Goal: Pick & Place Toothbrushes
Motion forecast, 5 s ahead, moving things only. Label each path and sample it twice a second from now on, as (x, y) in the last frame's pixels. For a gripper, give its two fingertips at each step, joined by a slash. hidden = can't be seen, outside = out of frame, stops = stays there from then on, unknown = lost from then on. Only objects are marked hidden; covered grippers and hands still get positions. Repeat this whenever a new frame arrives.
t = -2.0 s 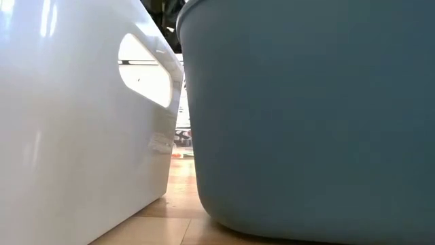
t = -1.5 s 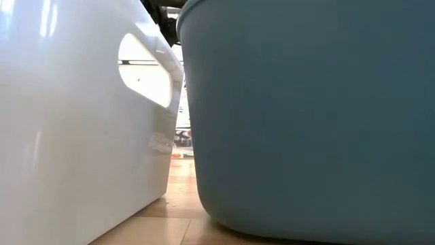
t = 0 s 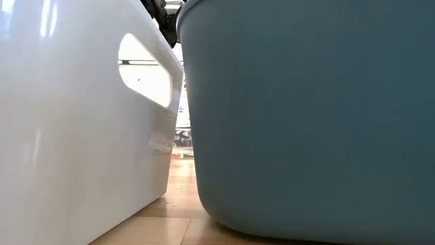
black gripper: outside outside outside outside outside outside outside (129, 39)/(116, 37) (130, 41)/(118, 39) (129, 38)/(117, 38) (140, 63)/(131, 55)

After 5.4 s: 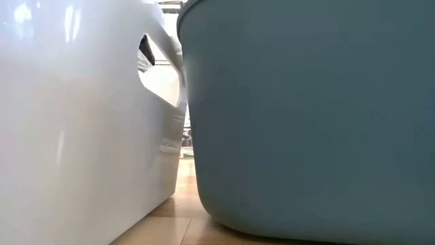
black gripper: (152, 65)/(133, 67) (145, 71)/(123, 69) (143, 71)/(121, 69) (142, 70)/(120, 68) (139, 68)/(118, 66) outside outside outside outside outside outside

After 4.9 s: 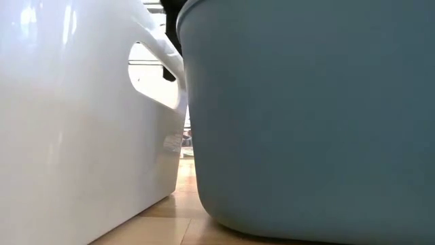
black gripper: outside outside outside outside outside outside outside (113, 115)/(89, 115) (115, 127)/(91, 127) (116, 135)/(93, 135) (116, 143)/(95, 143)

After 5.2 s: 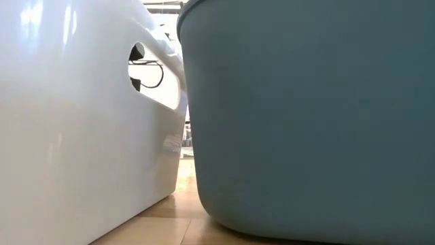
packaged red toothbrush: hidden hidden hidden hidden hidden hidden hidden (163, 20) (151, 8) (181, 7) (184, 14)
black gripper: (116, 146)/(95, 146) (117, 145)/(98, 145) (118, 143)/(101, 143) (119, 153)/(109, 153) (119, 146)/(112, 146) (112, 116)/(105, 116) (134, 65)/(127, 65) (155, 15)/(148, 14) outside (177, 11)/(171, 12) (181, 15)/(175, 18)

